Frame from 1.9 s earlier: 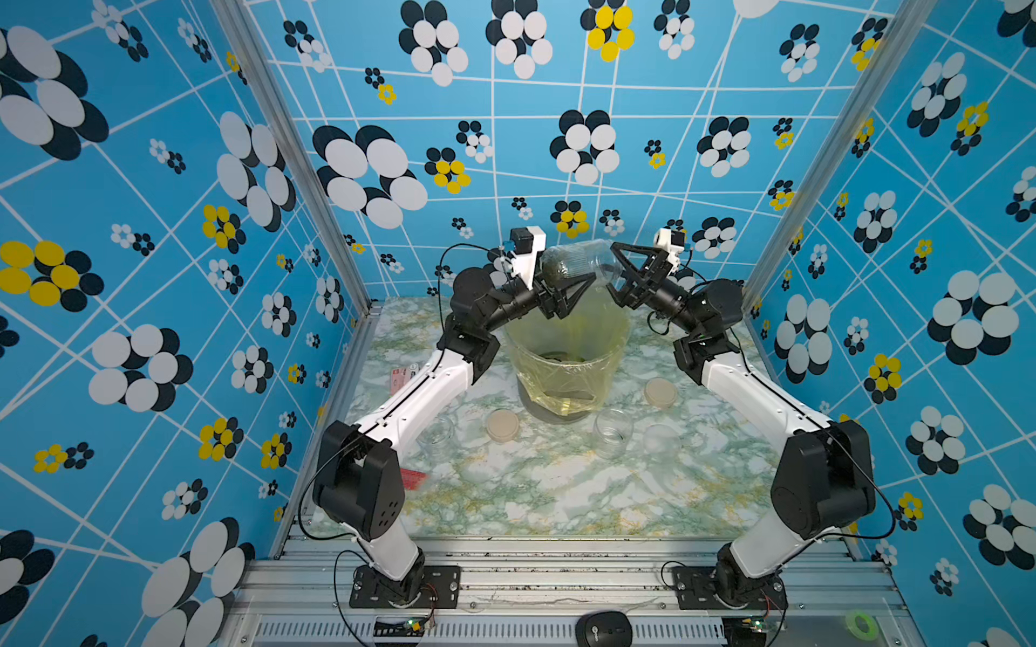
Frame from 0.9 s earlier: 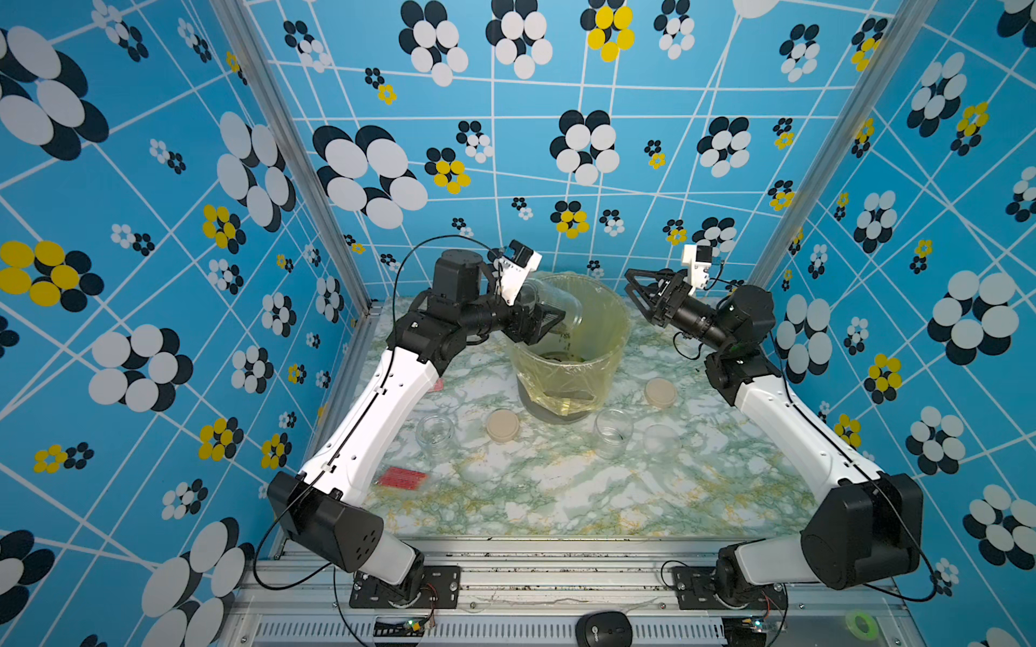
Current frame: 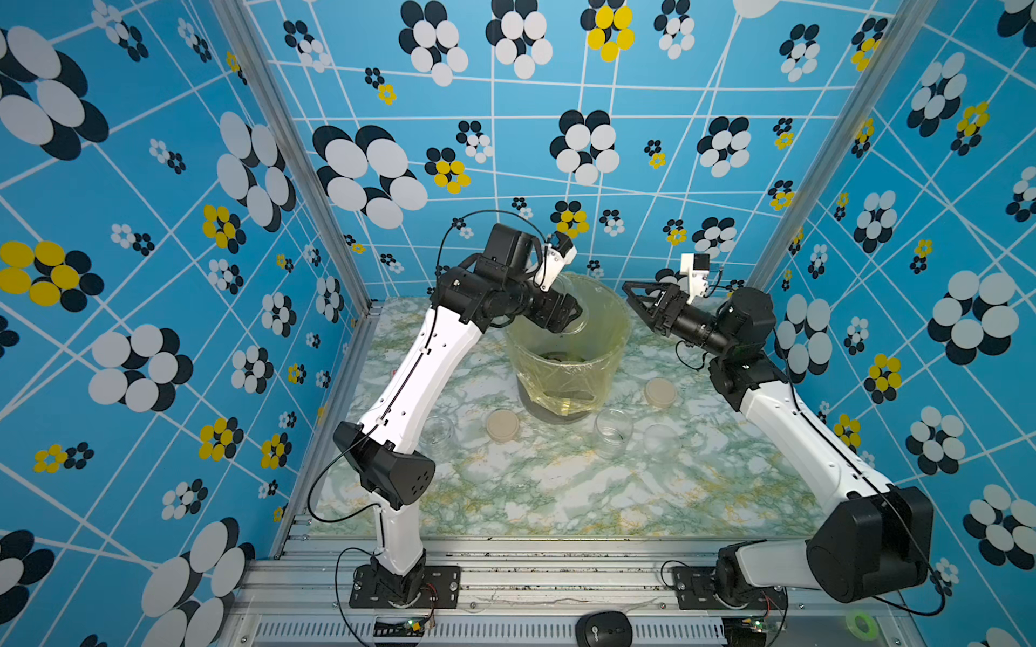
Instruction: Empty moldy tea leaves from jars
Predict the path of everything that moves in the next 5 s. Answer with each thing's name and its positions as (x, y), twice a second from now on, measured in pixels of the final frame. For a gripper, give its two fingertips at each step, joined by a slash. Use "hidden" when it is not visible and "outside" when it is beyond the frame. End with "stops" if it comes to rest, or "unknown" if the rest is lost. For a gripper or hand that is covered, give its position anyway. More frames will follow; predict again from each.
clear plastic jar: (562, 312) (563, 309) (562, 307) (570, 286) (575, 267) (576, 253) (581, 252) (587, 258) (588, 259) (588, 261) (591, 268)
robot's left gripper: (549, 293)/(579, 312) (543, 293)/(575, 309) (547, 295)/(578, 310) (554, 281)/(585, 298) (562, 260)/(592, 276) (564, 243)/(592, 261) (576, 240)/(603, 261) (583, 244)/(611, 264) (585, 245)/(612, 265) (586, 250)/(613, 269) (583, 256)/(616, 281)
robot's right gripper: (624, 285)/(629, 298) (624, 285)/(629, 299) (624, 285)/(629, 299) (629, 283)/(629, 304) (618, 274)/(606, 294) (607, 252)/(594, 273) (606, 233)/(590, 253) (605, 229)/(591, 248) (605, 228)/(594, 244) (603, 231)/(596, 246) (603, 237)/(598, 252)

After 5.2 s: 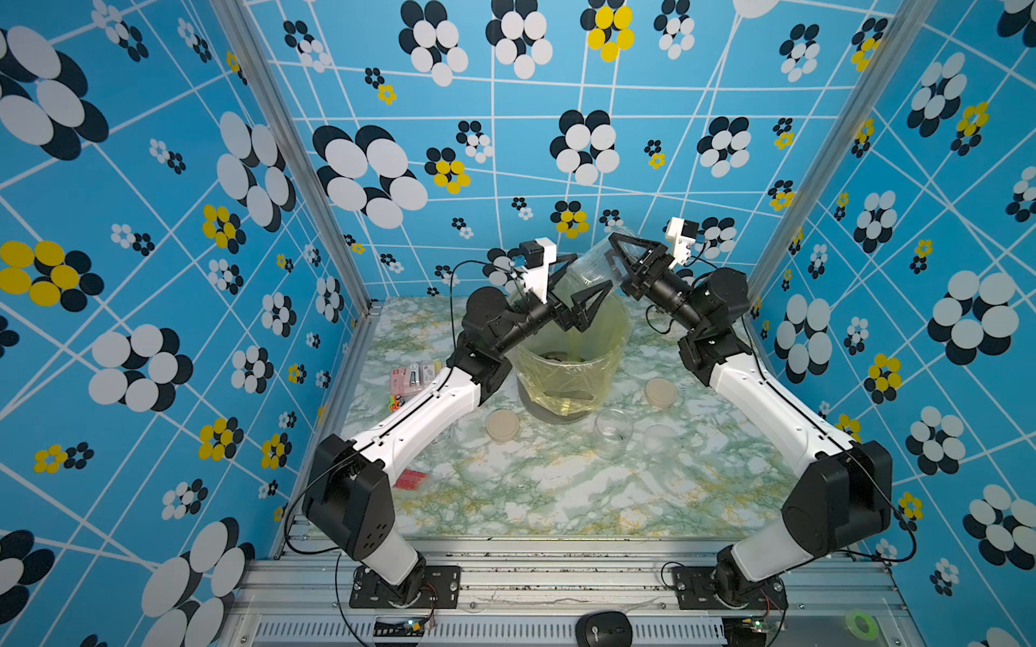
clear plastic jar: (592, 270) (643, 302) (650, 344) (653, 375) (643, 377) (635, 382) (629, 383) stops
robot's left gripper: (577, 256)/(610, 283) (552, 259)/(588, 289) (526, 267)/(567, 290) (479, 299)/(525, 311) (447, 326)/(497, 337) (433, 351)/(483, 361) (432, 353)/(482, 363) (432, 355)/(482, 365) (433, 355)/(483, 365) (431, 357)/(481, 368) (421, 363)/(468, 370)
robot's right gripper: (612, 236)/(608, 251) (646, 275)/(656, 284) (658, 339)/(685, 344) (646, 347)/(676, 349) (633, 349)/(663, 350) (623, 356)/(651, 356) (619, 359)/(646, 357) (612, 361)/(641, 358) (612, 356)/(644, 352) (633, 338)/(672, 336) (671, 357)/(715, 362)

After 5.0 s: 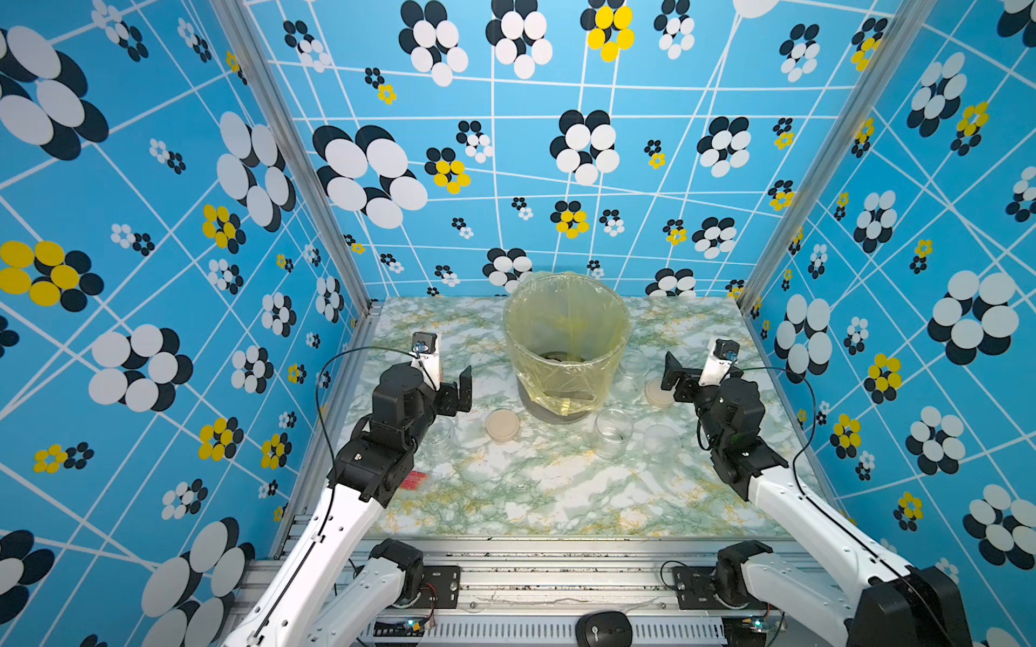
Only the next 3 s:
robot's left gripper: (421, 362)/(469, 369) (425, 369)/(467, 374) (417, 372)/(455, 374) (421, 384)/(459, 386) stops
robot's right gripper: (669, 354)/(713, 358) (684, 396)/(729, 403) (685, 391)/(730, 396) (689, 396)/(731, 405) (691, 393)/(733, 403) (686, 387)/(727, 396) (683, 387)/(724, 395)

